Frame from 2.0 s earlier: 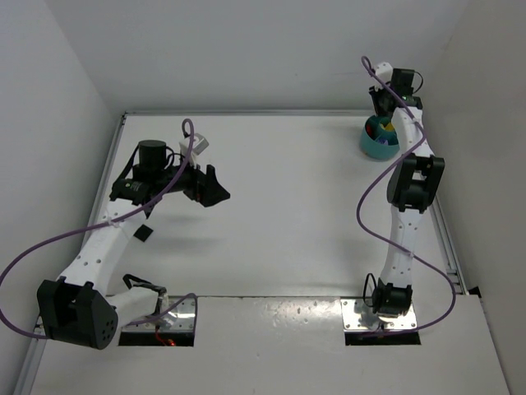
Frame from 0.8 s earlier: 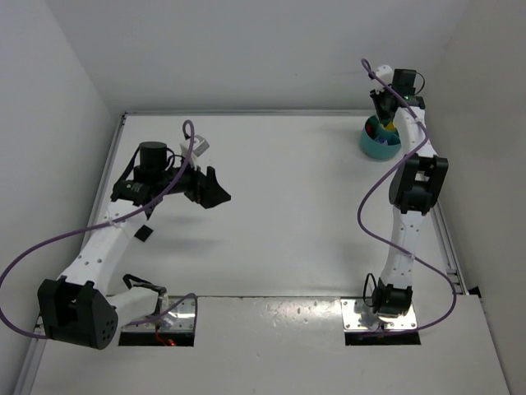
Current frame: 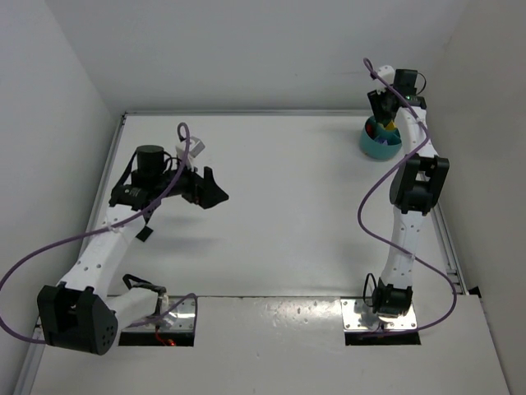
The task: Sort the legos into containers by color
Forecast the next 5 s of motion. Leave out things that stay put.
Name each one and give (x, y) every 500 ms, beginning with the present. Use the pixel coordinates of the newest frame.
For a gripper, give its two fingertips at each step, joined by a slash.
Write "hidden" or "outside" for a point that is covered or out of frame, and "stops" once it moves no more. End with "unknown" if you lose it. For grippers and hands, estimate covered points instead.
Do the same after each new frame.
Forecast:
black square lego plate: (143, 233) (143, 233) (143, 233) (143, 233) hidden hidden hidden (219, 201) stops
robot's left gripper: (209, 184)/(228, 195) (163, 178)/(190, 187) (131, 219)/(157, 232) (139, 230)/(163, 240) (133, 226)/(154, 236) (149, 216)/(166, 228) (203, 195)/(216, 209) (222, 169)/(234, 186) (173, 170)/(195, 181) (132, 169)/(159, 170) (130, 175)/(154, 173)
robot's right gripper: (378, 115)/(390, 110) (363, 106)/(382, 99) (330, 142)/(345, 134) (325, 163)/(339, 153) (320, 172)/(335, 160) (319, 173)/(333, 161) (321, 179)/(335, 166) (319, 176)/(333, 164) (291, 171)/(304, 157) (233, 197)/(241, 176) (220, 205)/(227, 184)

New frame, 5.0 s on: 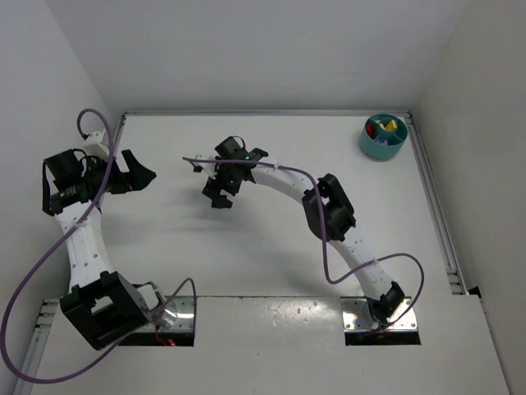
black square lego plate: (219, 201) (219, 201) (220, 201) (226, 198) (228, 197) (228, 197) (228, 197) (228, 199) (228, 203) stops
robot's left gripper: (131, 176)/(154, 173) (133, 178)/(156, 176) (133, 179)/(156, 177) (136, 180)/(158, 178) (138, 179)/(160, 178) (140, 182)/(162, 181) (141, 183)/(162, 182) stops
robot's right gripper: (219, 206)/(226, 184) (218, 209)/(223, 188) (219, 205)/(221, 195) (240, 198)/(240, 195) (240, 189)/(244, 173) (236, 202)/(233, 181) (230, 207)/(227, 187) (227, 208)/(225, 191) (239, 216)/(236, 203) (238, 219)/(238, 199) (233, 212)/(232, 192)

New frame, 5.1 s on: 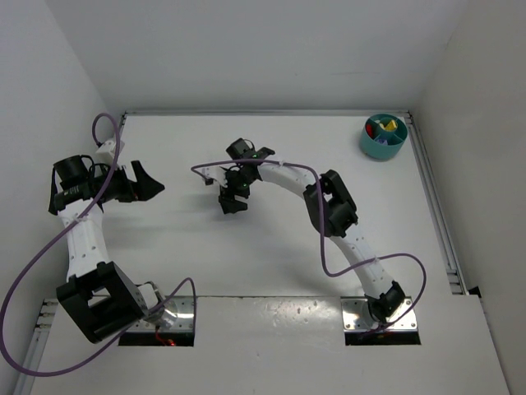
black square lego plate: (228, 207) (228, 208) (227, 210) (226, 211) (232, 212) (255, 217) (294, 193) (342, 168) (383, 140) (371, 142) (302, 151)
robot's left gripper: (143, 186)/(164, 186) (143, 186)/(164, 186) (143, 186)/(164, 187) (144, 187)/(164, 187) (143, 187)/(164, 187) (146, 186)/(166, 187) (155, 184)/(175, 187) (164, 184)/(183, 187) (165, 182)/(184, 185) (177, 182)/(193, 187) (225, 171)/(235, 175)
robot's right gripper: (233, 212)/(232, 193) (235, 219)/(232, 203) (233, 220)/(232, 204) (231, 218)/(231, 206) (235, 221)/(235, 210) (259, 226)/(259, 215) (295, 198)/(298, 187) (351, 170)/(356, 159) (389, 148)/(396, 138) (392, 144)/(398, 134) (307, 158)/(310, 148)

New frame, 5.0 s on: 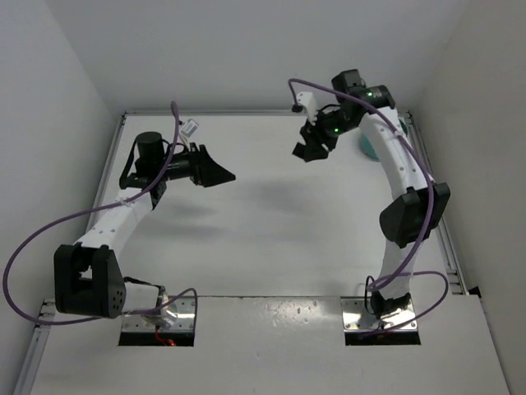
black square lego plate: (300, 151) (264, 176) (255, 177) (247, 173) (242, 173) stops
robot's left gripper: (225, 171)/(235, 175) (243, 169)/(249, 166) (251, 174)/(254, 172) (251, 173)/(251, 173) (240, 169)/(240, 169) (237, 172)/(237, 172) (236, 167)/(236, 167) (236, 167)/(236, 167) (235, 170)/(235, 170) (236, 170)/(236, 170) (238, 173)/(238, 173)
robot's right gripper: (306, 158)/(310, 148) (270, 182)/(273, 171) (260, 184)/(262, 173) (261, 188)/(265, 170) (261, 188)/(263, 184) (252, 169)/(251, 170) (251, 175)/(250, 175) (251, 177)/(250, 177) (249, 179)/(249, 179) (248, 177)/(248, 177) (246, 176)/(246, 176)

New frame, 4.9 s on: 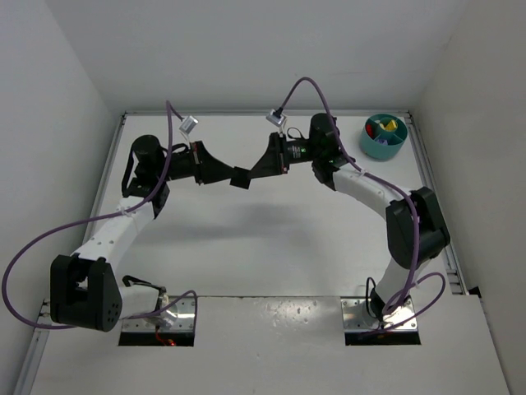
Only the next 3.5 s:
black square lego plate: (241, 178) (256, 154) (386, 110) (406, 120) (402, 126) (400, 133) hidden hidden
robot's left gripper: (238, 173)/(238, 173) (228, 172)/(237, 176) (204, 146)/(222, 154) (200, 154)/(219, 160) (200, 154)/(219, 160) (200, 155)/(219, 160) (190, 157)/(212, 163) (169, 158)/(196, 162)
robot's right gripper: (246, 176)/(246, 176) (258, 156)/(258, 155) (387, 108)/(387, 108) (411, 118)/(412, 118) (405, 125)/(405, 125) (398, 125)/(405, 124) (393, 122)/(406, 119) (377, 134)/(399, 129)

